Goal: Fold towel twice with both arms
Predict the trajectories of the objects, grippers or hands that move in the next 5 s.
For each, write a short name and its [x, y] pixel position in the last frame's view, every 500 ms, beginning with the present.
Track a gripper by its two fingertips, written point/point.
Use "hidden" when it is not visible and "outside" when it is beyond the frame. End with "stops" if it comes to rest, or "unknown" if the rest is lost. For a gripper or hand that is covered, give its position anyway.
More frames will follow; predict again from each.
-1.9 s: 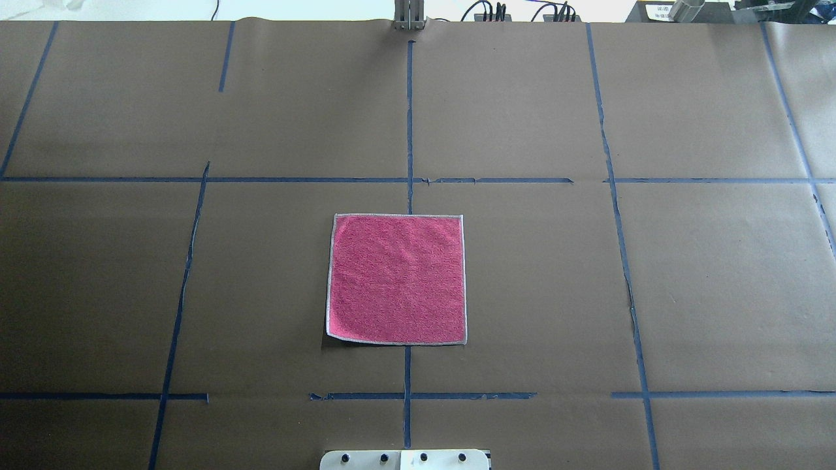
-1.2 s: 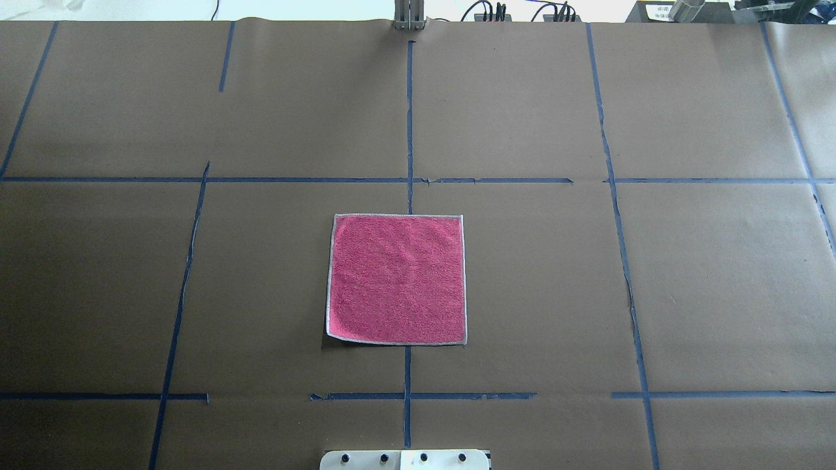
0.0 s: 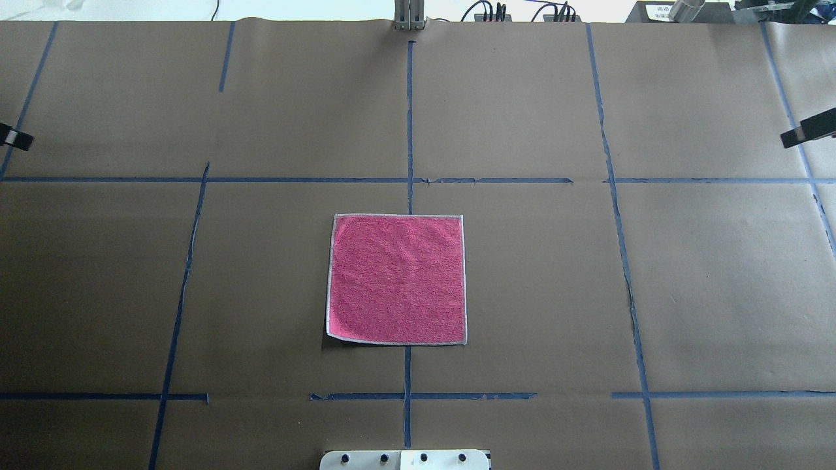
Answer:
robot's left gripper: outside/[26, 140] [111, 183]/[162, 188] [207, 243]/[257, 239] [275, 278]/[314, 270] [293, 301]/[328, 294] [302, 325]/[335, 318] [312, 342]/[341, 336] [326, 340]/[340, 337] [319, 319]/[334, 316] [320, 322]/[335, 318] [328, 326]/[335, 324]
robot's right gripper: [782, 142]/[826, 133] [652, 173]/[700, 172] [551, 219]/[600, 223] [497, 249]/[544, 256] [463, 268]/[509, 276] [456, 279]/[502, 286] [453, 283]/[499, 290] stops

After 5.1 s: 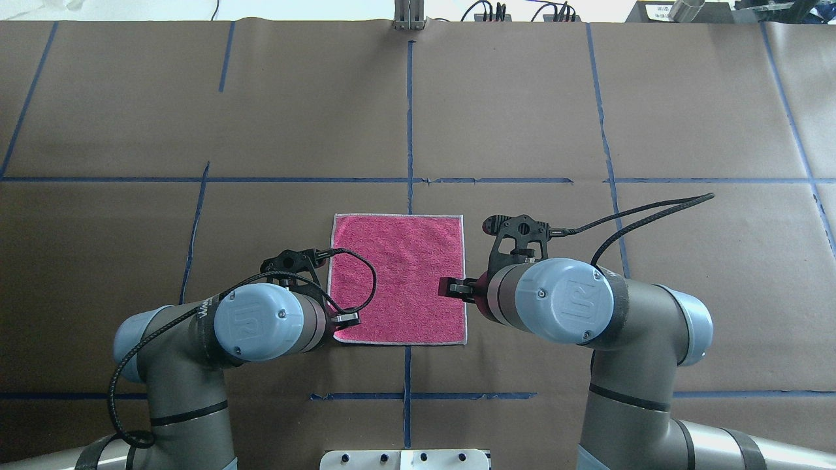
robot's right gripper: [452, 289]/[500, 296] [446, 304]/[488, 314] [444, 323]/[479, 333] [448, 331]/[477, 341] [449, 337]/[477, 346] [450, 334]/[474, 341] stops

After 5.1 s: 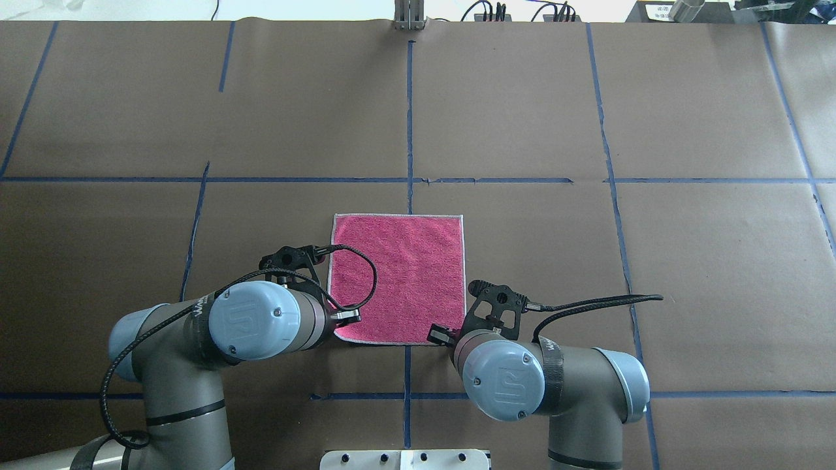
pink and grey towel: [397, 279] [397, 279] [397, 279] [397, 279] [399, 286] [401, 300] [400, 296] [400, 289] [401, 283] stops
robot's left gripper: [333, 322]/[333, 322] [333, 322]/[334, 322] [333, 322]/[333, 322] [333, 322]/[334, 322] [336, 321]/[337, 321] [332, 322]/[333, 322] [324, 298]/[324, 298] [330, 285]/[331, 285] [335, 263]/[336, 263] [309, 222]/[346, 217] [304, 228]/[353, 223]
robot's right gripper: [453, 336]/[471, 342] [451, 335]/[469, 342] [451, 336]/[462, 340] [455, 334]/[456, 335] [458, 326]/[459, 327] [467, 324]/[468, 324] [465, 299]/[466, 299] [455, 272]/[456, 273] [457, 253]/[457, 254] [447, 209]/[476, 218] [459, 184]/[509, 194]

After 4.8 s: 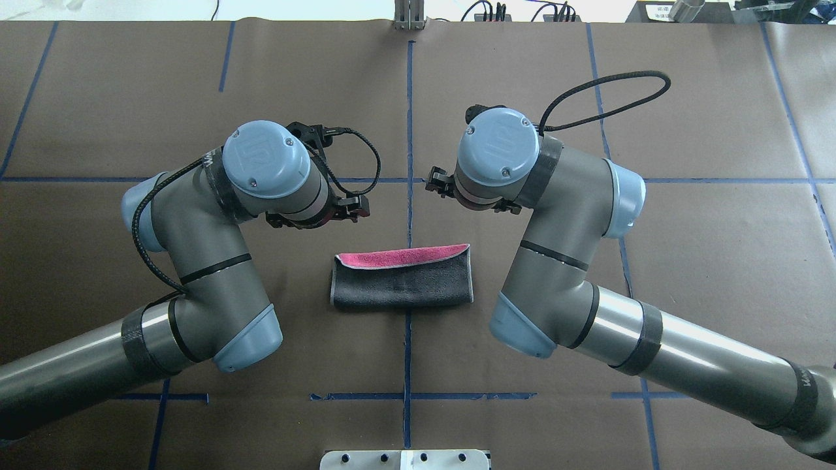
pink and grey towel: [402, 278] [402, 278] [402, 278] [402, 278] [403, 278] [404, 278] [406, 274] [413, 270] [424, 269] [437, 268] [444, 268]
robot's left gripper: [303, 223]/[352, 217] [305, 244]/[354, 239] [322, 273]/[361, 267] [327, 290]/[364, 284] [320, 295]/[354, 290] [327, 298]/[353, 294] [345, 296]/[345, 296] [357, 291]/[357, 291] [394, 282]/[394, 282] [452, 269]/[452, 269] [480, 281]/[481, 281]
robot's right gripper: [448, 193]/[494, 205] [486, 176]/[537, 182] [512, 171]/[565, 174] [516, 170]/[568, 173] [517, 170]/[569, 173] [520, 172]/[573, 175] [522, 173]/[574, 176] [521, 173]/[573, 176] [526, 170]/[579, 172] [574, 157]/[626, 155] [599, 152]/[651, 149]

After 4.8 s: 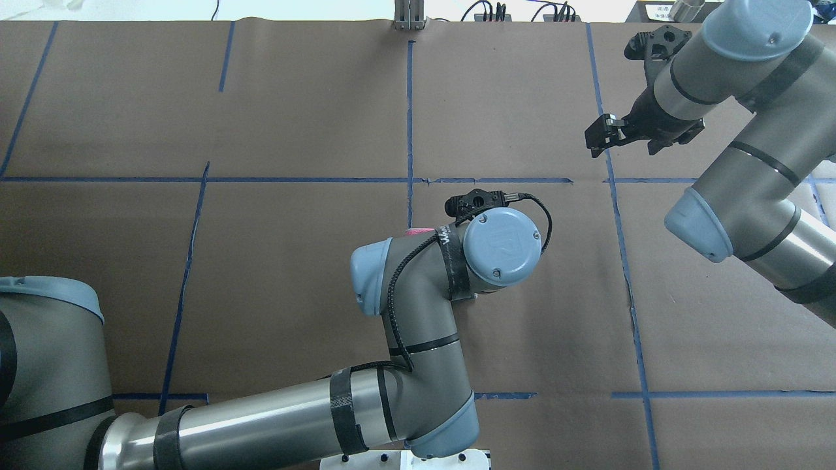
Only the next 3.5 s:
robot's left gripper: [473, 276]/[474, 276] [473, 278]/[496, 277] [391, 232]/[445, 236] [208, 168]/[261, 186] outside/[40, 150] outside outside outside
robot's right gripper: [593, 153]/[645, 150] [602, 150]/[654, 148] [621, 143]/[673, 138] [716, 147]/[766, 136] [832, 177]/outside outside outside outside

